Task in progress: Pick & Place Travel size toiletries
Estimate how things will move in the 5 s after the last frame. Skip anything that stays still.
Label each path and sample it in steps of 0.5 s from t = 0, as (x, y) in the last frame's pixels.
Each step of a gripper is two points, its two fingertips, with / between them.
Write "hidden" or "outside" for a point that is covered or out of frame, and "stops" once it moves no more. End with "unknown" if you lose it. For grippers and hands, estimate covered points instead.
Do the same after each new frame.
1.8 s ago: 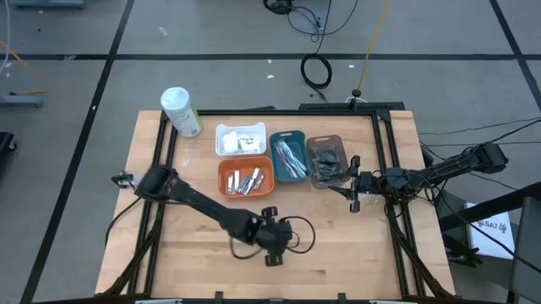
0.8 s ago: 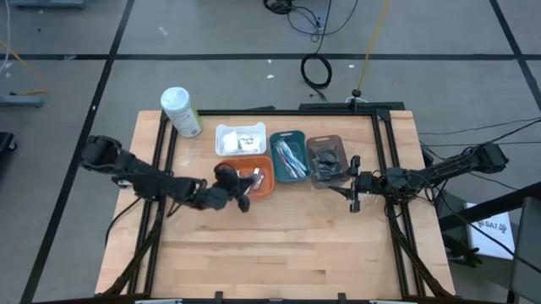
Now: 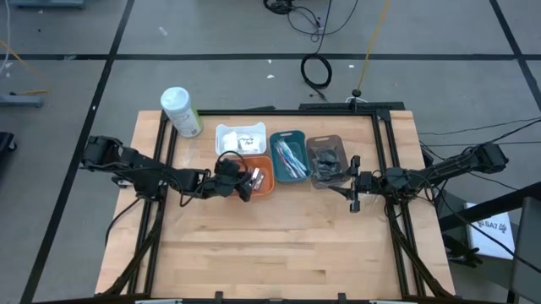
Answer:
robot's left gripper: (251, 173)/(253, 174) (249, 171)/(255, 176) (248, 170)/(257, 178) (248, 180)/(257, 186) (260, 182)/(264, 194) (240, 192)/(233, 208) (219, 177)/(212, 191) (220, 172)/(217, 186) stops

